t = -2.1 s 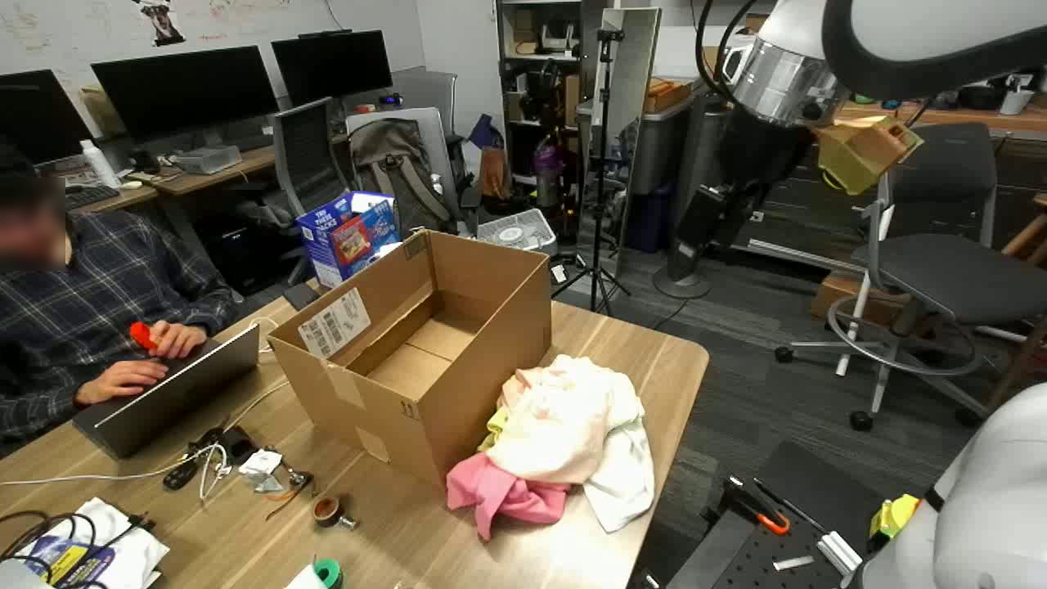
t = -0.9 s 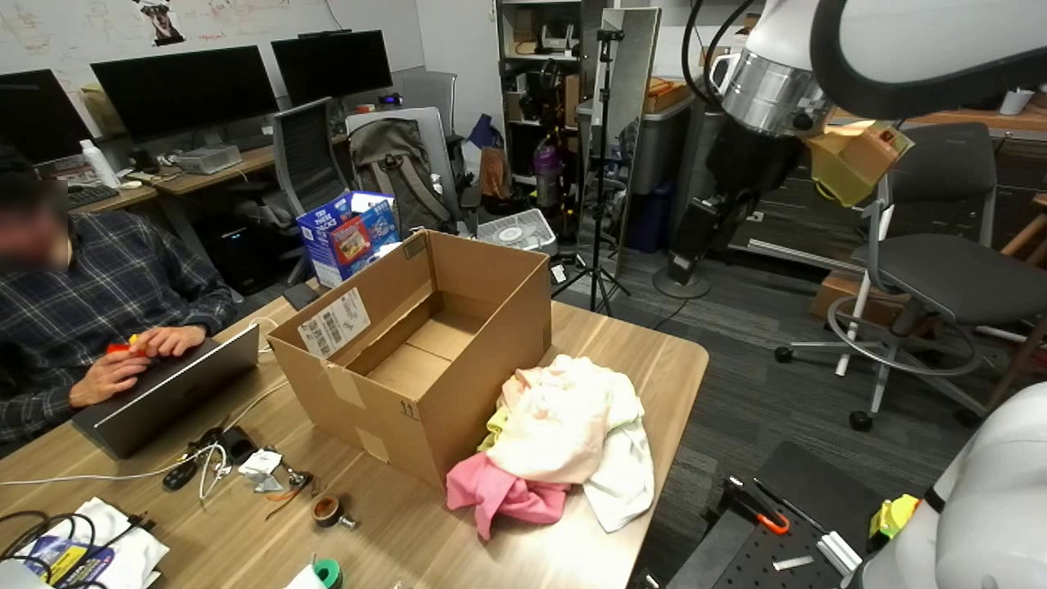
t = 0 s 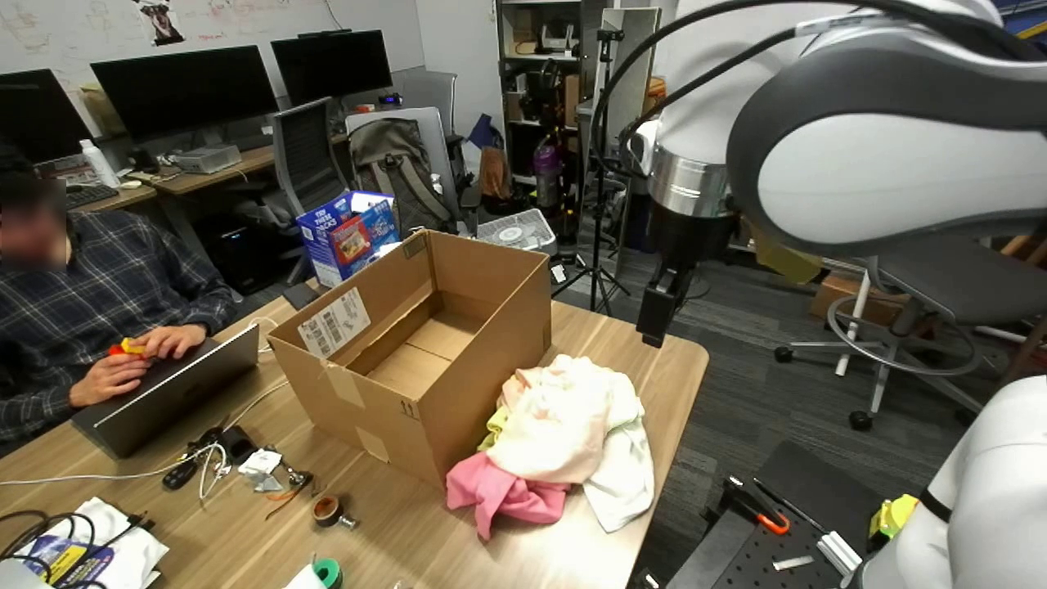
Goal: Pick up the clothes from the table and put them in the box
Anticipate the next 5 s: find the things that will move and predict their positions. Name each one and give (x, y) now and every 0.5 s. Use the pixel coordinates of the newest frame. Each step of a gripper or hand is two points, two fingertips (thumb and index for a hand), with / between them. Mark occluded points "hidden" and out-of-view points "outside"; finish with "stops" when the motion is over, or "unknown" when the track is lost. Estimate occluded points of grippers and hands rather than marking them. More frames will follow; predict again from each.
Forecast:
gripper: (679, 286)/(655, 337) (647, 300)/(620, 355) (610, 292)/(579, 349) (571, 267)/(535, 320) (563, 259)/(526, 305) (591, 256)/(558, 300) (608, 245)/(589, 293) (615, 260)/(603, 308) (606, 286)/(594, 330) (594, 301)/(577, 340) (569, 312)/(548, 345)

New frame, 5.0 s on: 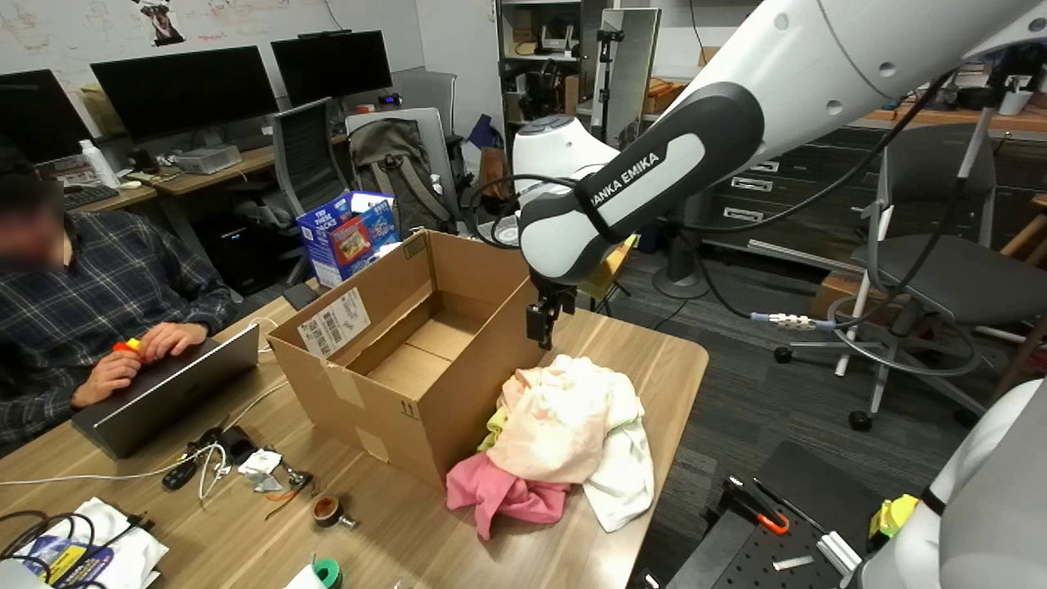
peach cloth: (550, 424) (550, 424) (550, 424) (550, 424) (550, 424) (550, 424) (550, 424) (550, 424) (548, 423) (546, 415) (542, 402)
hand on the left: (121, 353)/(139, 357) (121, 353)/(139, 357) (122, 353)/(139, 357) (123, 353)/(139, 357) (123, 353)/(139, 358) (125, 352)/(145, 358) (134, 362)/(157, 368) (142, 362)/(169, 367) stops
gripper: (569, 312)/(548, 345) (567, 322)/(546, 354) (579, 331)/(560, 362) (585, 342)/(567, 373) (599, 353)/(584, 386) (615, 372)/(601, 405) (603, 384)/(588, 417) (588, 390)/(572, 423) (580, 390)/(566, 424) (572, 391)/(563, 408) (558, 380)/(554, 384)

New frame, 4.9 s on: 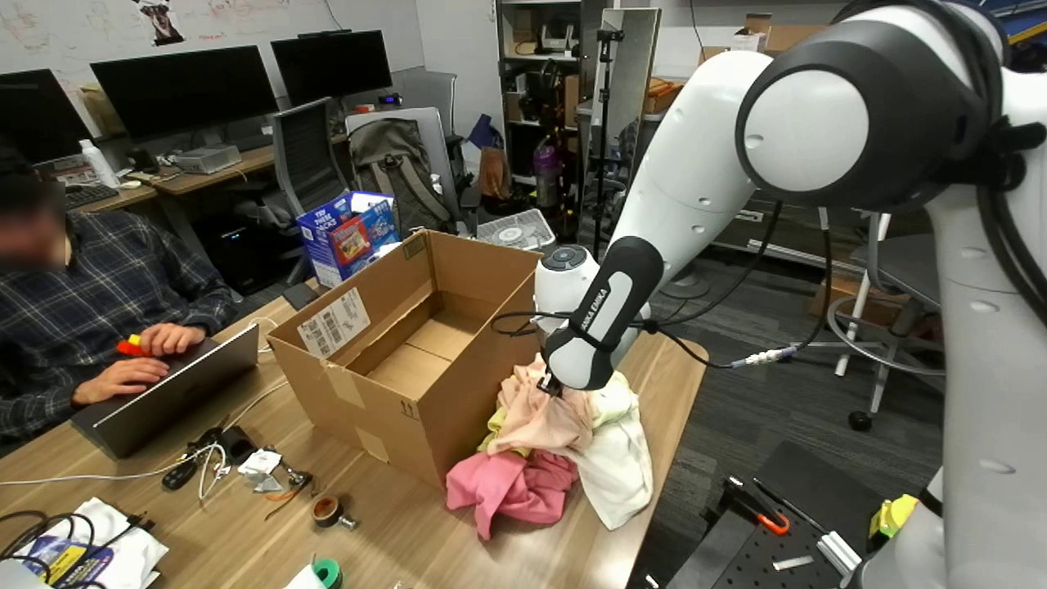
peach cloth: (543, 409) (538, 383) (537, 339) (496, 296) (443, 274) (395, 247) (409, 244) (426, 304) (425, 389) stops
gripper: (562, 387)/(558, 392) (549, 345)/(545, 349) (539, 293)/(533, 296) (495, 248)/(488, 251) (438, 215)/(429, 217) (397, 179)/(386, 180) (408, 174)/(398, 175) (423, 195)/(402, 199) (463, 193)/(412, 207) (525, 177)/(474, 197) (581, 186)/(536, 219)

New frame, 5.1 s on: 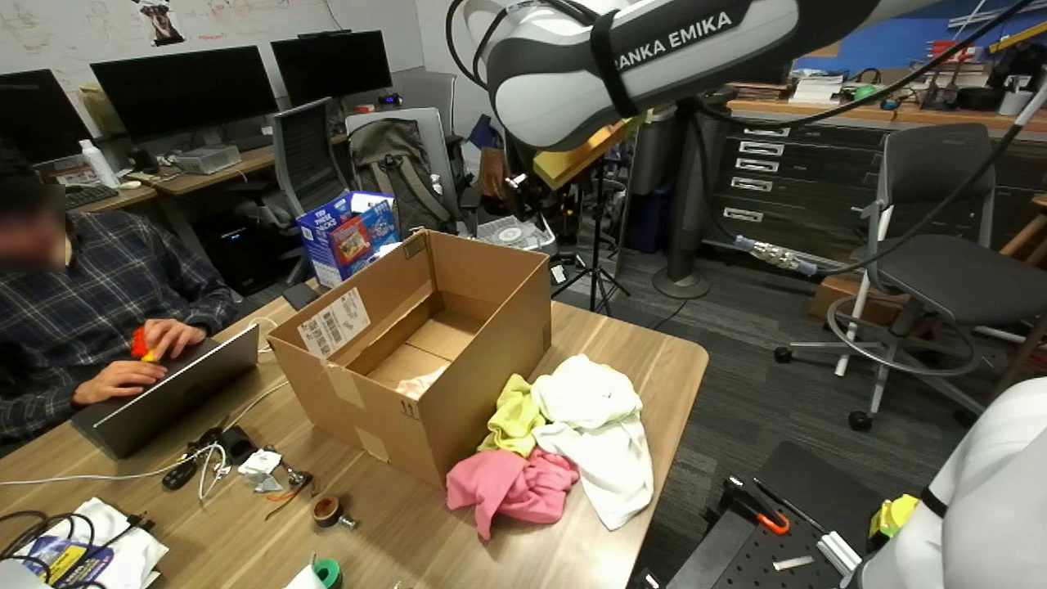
hand on the left: (139, 363)/(165, 370) (137, 360)/(161, 364) (131, 357)/(154, 357) (133, 360)/(157, 361) (136, 363)/(160, 366) (137, 364)/(161, 369) (134, 362)/(158, 367) (130, 359)/(154, 365) (117, 349)/(138, 361) (125, 346)/(142, 360) (133, 353)/(155, 365)
hand on the right: (149, 329)/(150, 352) (149, 330)/(152, 352) (144, 330)/(149, 349) (143, 330)/(148, 347) (143, 330)/(147, 346) (142, 331)/(145, 346) (140, 334)/(140, 349) (134, 324)/(130, 336) (70, 154)/(59, 133) (78, 150)/(65, 130) (115, 243)/(111, 242)
gripper: (587, 188)/(544, 223) (612, 204)/(586, 249) (612, 229)/(594, 272) (613, 256)/(596, 295) (598, 281)/(582, 318) (587, 303)/(571, 338) (588, 318)/(571, 352) (591, 327)/(575, 360) (597, 331)/(582, 364) (613, 349)/(596, 382) (626, 373)/(606, 406)

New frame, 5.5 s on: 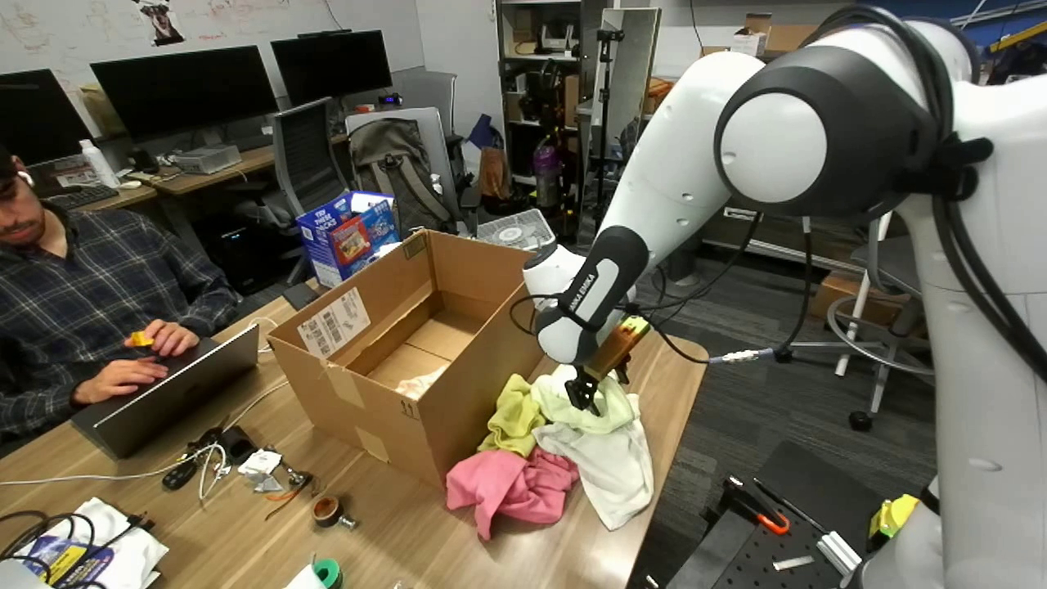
white towel: (605, 463) (605, 463) (605, 463) (605, 463) (605, 463) (605, 463) (605, 463) (605, 463) (605, 457) (607, 447) (607, 437)
red and yellow toy: (139, 340) (134, 345) (134, 345) (137, 348) (143, 351) (124, 358) hidden hidden hidden hidden hidden
hand on the left: (141, 360)/(167, 370) (128, 354)/(150, 354) (120, 352)/(140, 349) (122, 353)/(142, 356) (125, 355)/(144, 361) (111, 363)/(129, 370) (129, 363)/(147, 368) (125, 374)/(141, 377) (121, 376)/(138, 379) (118, 378)/(134, 381) (134, 362)/(160, 366)
hand on the right: (149, 330)/(154, 347) (144, 337)/(146, 351) (147, 338)/(143, 355) (223, 329)/(226, 343) (236, 330)/(245, 342) (158, 323)/(145, 331) (169, 353)/(157, 362) (170, 361)/(157, 373) (170, 362)/(157, 373) (170, 362)/(157, 373) (180, 357)/(167, 368)
gripper: (625, 381)/(599, 411) (622, 364)/(591, 389) (636, 356)/(602, 379) (647, 364)/(613, 388) (613, 354)/(585, 381) (615, 353)/(588, 379) (629, 362)/(602, 388) (613, 369)/(586, 394) (608, 370)/(582, 396) (602, 369)/(584, 386) (583, 367)/(580, 369)

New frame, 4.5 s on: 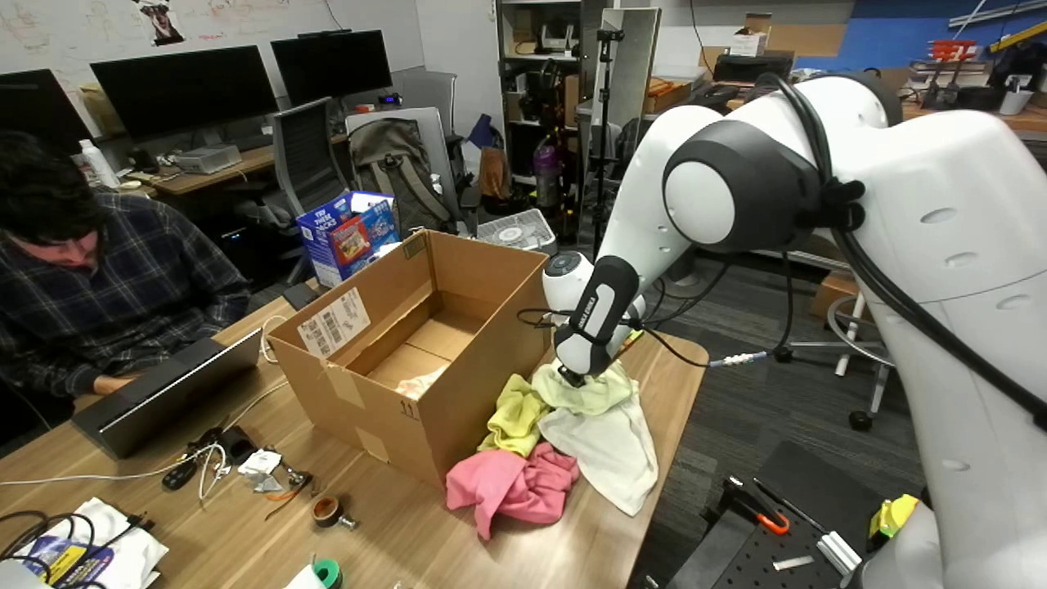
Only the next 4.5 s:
pale green cloth: (581, 386) (578, 379) (564, 370) (538, 316) (514, 277) (490, 253) (466, 229) (441, 207) (414, 190) (408, 182)
white towel: (607, 447) (606, 435) (595, 411) (571, 372) (545, 342) (523, 327) (502, 312) (479, 306) (452, 316) (453, 302)
hand on the left: (118, 378)/(134, 381) (135, 361)/(161, 366) (147, 360)/(175, 360) (143, 360)/(169, 359) (143, 363)/(168, 364) (132, 372)/(154, 374) (122, 380)/(140, 383) (114, 386)/(130, 390) stops
hand on the right: (170, 362)/(157, 373) (180, 357)/(167, 368) (183, 358)/(170, 370) (183, 358)/(170, 370) (182, 359)/(169, 370) (173, 363)/(158, 374) (163, 367)/(148, 378) (154, 370)/(137, 381) (145, 372)/(127, 381) (140, 374)/(121, 382)
gripper: (601, 369)/(584, 385) (581, 366)/(579, 367) (556, 325)/(554, 326) (539, 268)/(536, 268) (510, 221)/(507, 221) (468, 178)/(465, 178) (453, 146)/(449, 147) (443, 126)/(439, 127) (410, 96)/(405, 97) (406, 92)/(401, 93)

